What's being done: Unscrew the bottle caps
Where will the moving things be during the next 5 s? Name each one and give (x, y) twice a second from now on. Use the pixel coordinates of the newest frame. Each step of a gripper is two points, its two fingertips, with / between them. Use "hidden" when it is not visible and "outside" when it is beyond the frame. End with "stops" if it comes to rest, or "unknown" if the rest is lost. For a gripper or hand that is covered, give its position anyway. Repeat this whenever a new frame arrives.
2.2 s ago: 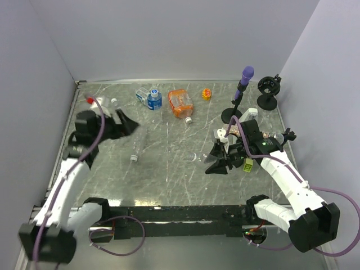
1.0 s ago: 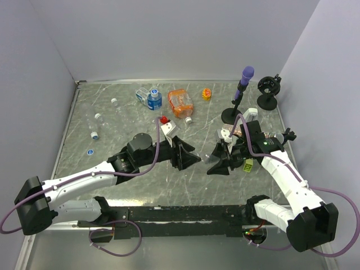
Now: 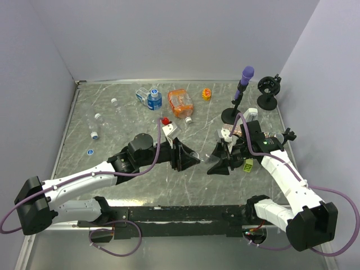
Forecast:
clear uncapped plastic bottle: (214, 159) (214, 159) (196, 158) (134, 135) (94, 133) (72, 130) (70, 130) (70, 129) (73, 127) (79, 122) (81, 119)
robot's left gripper: (195, 153)/(200, 161) (198, 156)/(199, 158) (183, 155)/(186, 158) (122, 134)/(127, 133) (76, 122)/(82, 119) (63, 126)/(69, 123) (64, 130)/(69, 126) (60, 127)/(70, 121) (59, 127)/(71, 120) (59, 127)/(73, 118) (60, 126)/(74, 118)
robot's right gripper: (207, 172)/(205, 162) (207, 172)/(205, 162) (209, 175)/(207, 156) (211, 173)/(210, 153) stops

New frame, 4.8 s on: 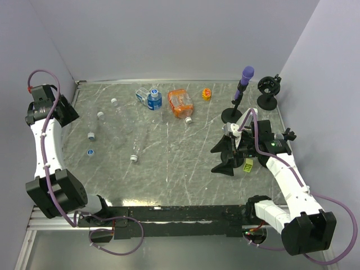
robot's left gripper: (60, 127)/(74, 118) (60, 127)/(75, 118) (58, 136)/(75, 131) (56, 131)/(73, 129) (54, 133)/(68, 131) (54, 134)/(68, 132) (57, 133)/(66, 131) (60, 138)/(73, 136) (53, 135)/(68, 133) (53, 137)/(67, 137) (54, 138)/(66, 138)

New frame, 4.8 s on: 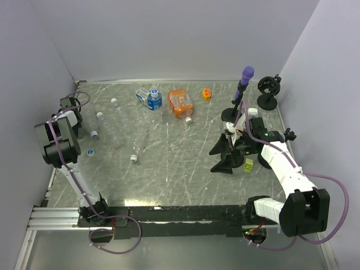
clear uncapped plastic bottle: (82, 120) (82, 118) (83, 116) (95, 116) (126, 120) (160, 124) (168, 124) (169, 123) (172, 130) (174, 134) (173, 136)
robot's left gripper: (53, 138)/(66, 139) (55, 136)/(66, 137) (61, 131)/(71, 130) (81, 128)/(91, 125) (131, 131)/(138, 131) (164, 136)/(169, 137) (171, 136)/(176, 137) (172, 134)/(177, 135) (156, 121)/(167, 125) (157, 118)/(165, 120) (161, 119)/(165, 121)
robot's right gripper: (210, 170)/(209, 154) (211, 170)/(209, 153) (211, 170)/(209, 154) (210, 172)/(208, 155) (195, 166)/(192, 149) (171, 149)/(177, 136) (170, 146)/(177, 135) (172, 146)/(174, 141) (175, 156)/(175, 149) (177, 161)/(177, 154) (177, 162)/(177, 155)

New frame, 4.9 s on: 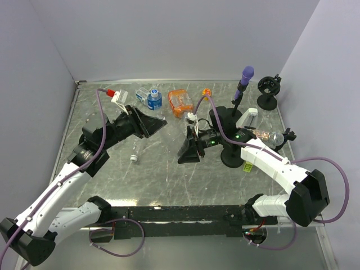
clear uncapped plastic bottle: (174, 136) (172, 137) (116, 130) (74, 128) (71, 129) stops
robot's left gripper: (160, 120)/(166, 121) (160, 120)/(163, 121) (111, 116)/(117, 115) (61, 118)/(67, 115) (61, 118)/(67, 115) (64, 120)/(70, 117) (59, 124)/(75, 117) (50, 121)/(71, 111) (80, 108)/(99, 100) (121, 141)/(140, 139) (131, 145)/(145, 144)
robot's right gripper: (177, 161)/(177, 155) (177, 166)/(177, 152) (197, 155)/(199, 138) (206, 164)/(206, 147) (207, 163)/(207, 146) (208, 163)/(207, 146) (208, 162)/(207, 146) (208, 162)/(207, 145) (209, 161)/(209, 144) (211, 160)/(211, 143) (211, 159)/(212, 142)

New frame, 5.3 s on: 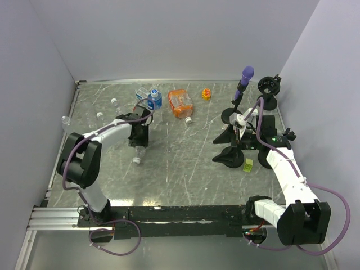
clear bottle with white cap: (140, 145) (178, 161) (191, 170) (202, 177) (204, 176) (205, 179) (206, 171) (206, 156) (206, 155) stops
robot's left gripper: (138, 147)/(145, 147) (174, 165)/(181, 168) (197, 173)/(201, 175) (202, 180)/(206, 182) (203, 178)/(208, 180) (193, 155)/(202, 157) (169, 133)/(181, 139) (180, 144)/(188, 156) (183, 138)/(191, 148) (188, 144)/(192, 149) (189, 145)/(191, 146)
robot's right gripper: (212, 158)/(213, 142) (218, 164)/(215, 142) (220, 186)/(209, 165) (217, 182)/(207, 161) (216, 179)/(209, 163) (216, 185)/(210, 170) (213, 184)/(209, 169) (210, 171)/(209, 158) stops

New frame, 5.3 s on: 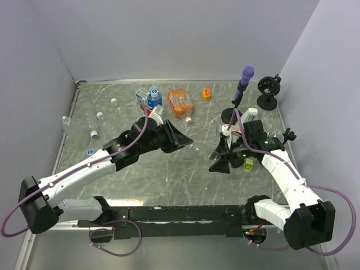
clear bottle with white cap: (206, 152) (206, 152) (208, 158) (209, 159) (210, 160) (210, 160) (210, 159) (210, 158) (211, 161) stops
robot's left gripper: (189, 143)/(192, 141) (179, 145)/(193, 137) (176, 151)/(184, 168) (189, 148)/(191, 167) (189, 152)/(191, 163) (190, 155)/(191, 157) (189, 154)/(191, 154) (178, 149)/(187, 153) (172, 151)/(177, 172) (187, 150)/(189, 168) (190, 158)/(190, 162)
robot's right gripper: (209, 170)/(209, 159) (209, 168)/(209, 157) (211, 175)/(210, 163) (212, 177)/(211, 164) (212, 177)/(211, 164) (213, 176)/(212, 164) (213, 176)/(212, 163) (213, 175)/(212, 162) (213, 177)/(212, 164) stops

